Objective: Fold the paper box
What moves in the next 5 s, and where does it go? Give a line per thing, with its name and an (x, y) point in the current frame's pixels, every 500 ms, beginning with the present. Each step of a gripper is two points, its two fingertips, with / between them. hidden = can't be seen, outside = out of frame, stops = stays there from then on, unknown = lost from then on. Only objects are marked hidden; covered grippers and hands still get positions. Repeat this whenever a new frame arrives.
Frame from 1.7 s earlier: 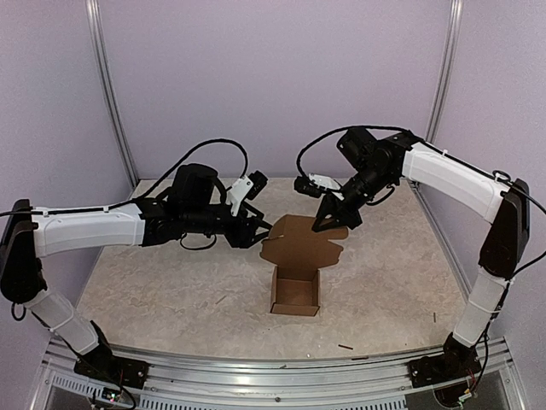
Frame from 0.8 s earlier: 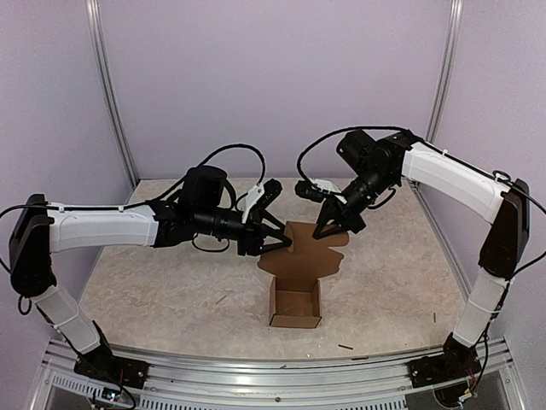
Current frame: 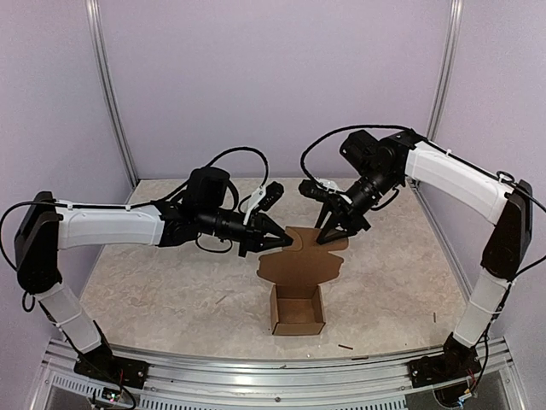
brown cardboard box: (302, 279) (296, 280) (294, 275) (295, 270) (302, 272) (306, 278) stops
robot's left gripper: (291, 240)/(291, 241) (284, 241)/(284, 243) (280, 237)/(280, 238) (281, 232)/(281, 233) (291, 233)/(291, 234) (294, 240)/(294, 241) (291, 236)/(291, 237) (293, 236)/(294, 240) (295, 244)/(295, 245) (295, 247)/(296, 248) (276, 257)/(280, 268)
robot's right gripper: (320, 241)/(317, 234) (344, 221)/(343, 214) (335, 232)/(335, 225) (332, 238)/(333, 227) (329, 237)/(333, 227) (329, 240)/(329, 231) (327, 237)/(327, 236) (326, 237)/(326, 236) (326, 239)/(326, 236) (324, 241)/(324, 240) (324, 242)/(324, 241)

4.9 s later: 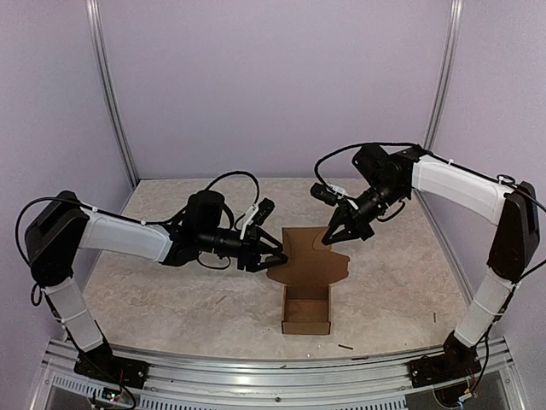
brown cardboard box: (307, 280) (307, 278) (311, 273) (310, 266) (309, 258) (313, 252) (317, 250) (317, 250) (317, 250) (322, 255) (322, 255)
robot's left gripper: (283, 249)/(286, 260) (279, 261)/(280, 262) (284, 259)/(284, 260) (278, 249)/(282, 260) (250, 235)/(256, 248) (280, 233)/(280, 234) (300, 225)/(304, 227) (257, 212)/(266, 223) (264, 227)/(270, 235) (281, 236)/(283, 247) (281, 235)/(281, 246)
robot's right gripper: (324, 242)/(324, 241) (325, 241)/(323, 235) (316, 233)/(314, 224) (316, 232)/(316, 232) (321, 220)/(321, 220) (322, 216)/(322, 215) (328, 209)/(328, 208) (333, 214)/(333, 213) (333, 218)/(333, 217) (333, 213)/(333, 213) (331, 212)/(331, 211)

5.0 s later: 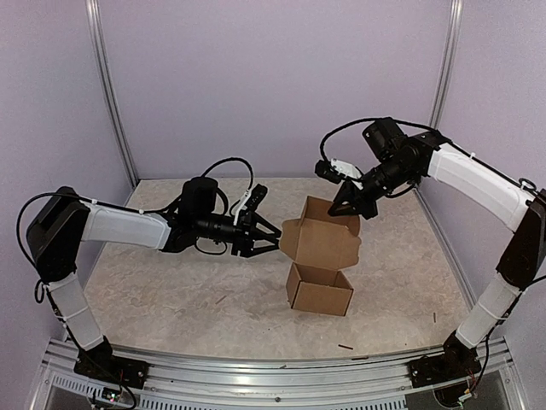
brown cardboard box: (322, 255) (322, 256) (326, 257) (328, 256) (323, 249) (322, 250) (321, 252) (321, 252) (323, 246) (325, 241) (329, 236)
robot's left gripper: (280, 235)/(281, 246) (290, 241)/(288, 249) (290, 236)/(287, 244) (301, 241)/(298, 248) (271, 238)/(277, 240) (289, 236)/(293, 243) (302, 236)/(302, 236) (298, 227)/(308, 230) (294, 225)/(302, 229) (301, 227)/(304, 228) (310, 221)/(315, 222)
robot's right gripper: (331, 212)/(331, 212) (332, 214)/(332, 213) (336, 216)/(336, 215) (335, 217)/(335, 216) (336, 227)/(336, 226) (332, 232)/(332, 232) (334, 228)/(335, 228) (335, 218)/(335, 218) (336, 214)/(337, 214) (340, 210)/(340, 210) (344, 204)/(345, 203)

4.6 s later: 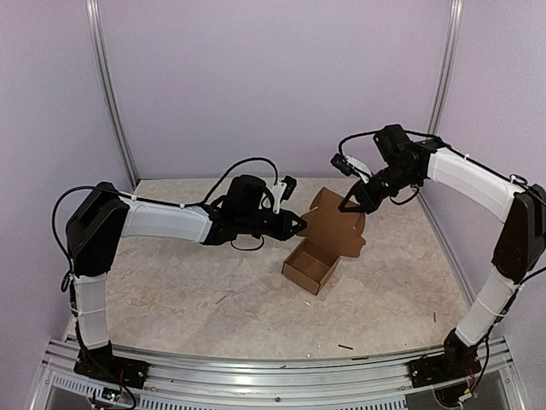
brown cardboard box: (325, 240) (329, 235) (325, 239) (323, 240) (326, 242) (328, 244) (327, 241) (322, 243) (315, 247) (307, 236) (298, 217)
robot's left gripper: (303, 225)/(306, 226) (309, 223)/(315, 223) (250, 184)/(261, 189) (284, 224)/(289, 233) (296, 229)/(297, 238) (304, 232)/(303, 238) (307, 232)/(304, 236) (307, 237)/(306, 238) (308, 237)/(308, 238) (291, 226)/(291, 227) (287, 207)/(287, 208)
robot's right gripper: (340, 209)/(341, 208) (344, 204)/(344, 204) (344, 209)/(344, 208) (341, 205)/(341, 205) (338, 199)/(338, 199) (335, 202)/(335, 201) (337, 197)/(337, 197) (336, 203)/(336, 203) (330, 208)/(330, 208) (356, 180)/(358, 174) (340, 200)/(340, 195)

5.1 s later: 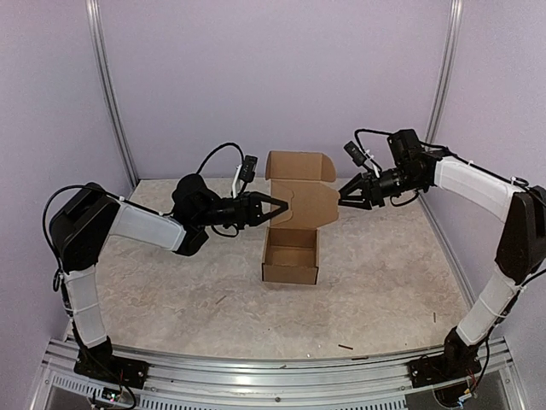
brown cardboard box: (299, 215) (300, 214) (300, 213) (302, 212) (304, 208) (305, 209) (305, 210) (307, 214) (309, 218) stops
robot's left gripper: (287, 206)/(287, 206) (289, 203)/(289, 203) (294, 202)/(294, 203) (296, 203)/(296, 203) (299, 196)/(299, 196) (305, 194)/(305, 195) (306, 201)/(306, 201) (308, 206)/(307, 208) (302, 212)/(301, 214) (223, 204)/(253, 200) (194, 231)/(226, 240)
robot's right gripper: (336, 202)/(337, 197) (331, 206)/(328, 200) (329, 206)/(325, 201) (327, 207)/(321, 203) (325, 196)/(324, 195) (323, 191)/(323, 191) (319, 195)/(318, 193) (316, 196)/(316, 196) (316, 202)/(316, 202) (321, 207)/(321, 207) (316, 209)/(316, 208)

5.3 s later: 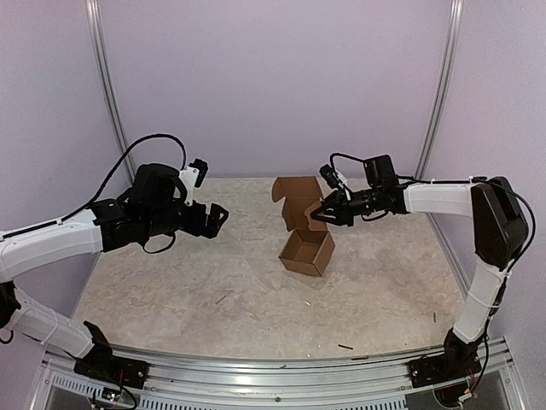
brown cardboard box: (305, 225) (321, 231) (321, 231) (321, 231) (315, 237) (310, 242) (306, 250) (307, 260) (310, 267) stops
robot's left gripper: (194, 204)/(227, 214) (187, 208)/(222, 210) (235, 215)/(265, 223) (237, 215)/(266, 221) (235, 230)/(263, 235) (227, 240)/(257, 248) (221, 244)/(251, 254) (225, 238)/(254, 251) (236, 231)/(263, 240) (269, 238)/(294, 240) (266, 256)/(290, 256)
robot's right gripper: (313, 215)/(314, 210) (341, 206)/(345, 196) (339, 165)/(346, 152) (326, 192)/(330, 183) (309, 203)/(310, 201) (299, 214)/(300, 213) (290, 240)/(290, 239) (296, 269)/(296, 248) (301, 292)/(300, 266) (299, 290)/(299, 262) (303, 291)/(303, 260)

